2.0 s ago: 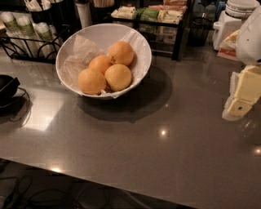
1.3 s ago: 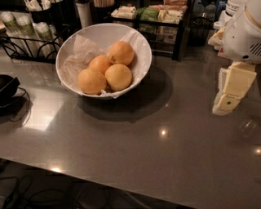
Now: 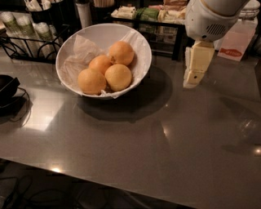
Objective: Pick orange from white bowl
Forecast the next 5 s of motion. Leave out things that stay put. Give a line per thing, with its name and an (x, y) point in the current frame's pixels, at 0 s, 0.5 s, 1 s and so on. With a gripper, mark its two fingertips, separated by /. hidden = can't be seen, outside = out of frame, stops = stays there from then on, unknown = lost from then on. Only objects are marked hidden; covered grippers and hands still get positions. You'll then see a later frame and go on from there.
robot gripper with cream fingers: (188, 86)/(181, 16) (179, 78)/(167, 16) (172, 72)/(157, 17) (166, 66)/(154, 14) (163, 65)/(154, 12) (161, 64)/(154, 11) (155, 60)/(152, 8) (154, 61)/(152, 9) (152, 64)/(149, 14) (143, 64)/(139, 24) (135, 62)/(127, 25)

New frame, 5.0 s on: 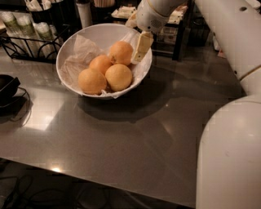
robot gripper with cream fingers: (135, 62)/(127, 25) (130, 60)/(121, 24) (128, 59)/(121, 27) (128, 60)/(119, 29) (127, 62)/(119, 35) (129, 63)/(121, 38) (129, 62)/(121, 39) (127, 63)/(117, 41) (126, 64)/(115, 41) (125, 62)/(115, 42) (124, 62)/(115, 42)

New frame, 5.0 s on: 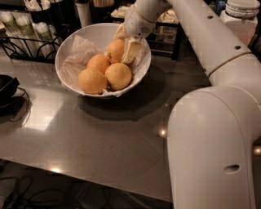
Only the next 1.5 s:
orange: (119, 51) (120, 49) (120, 45) (116, 39)
robot gripper with cream fingers: (124, 62)/(115, 42) (125, 60)/(116, 38) (126, 57)/(116, 34) (123, 52)/(110, 27)

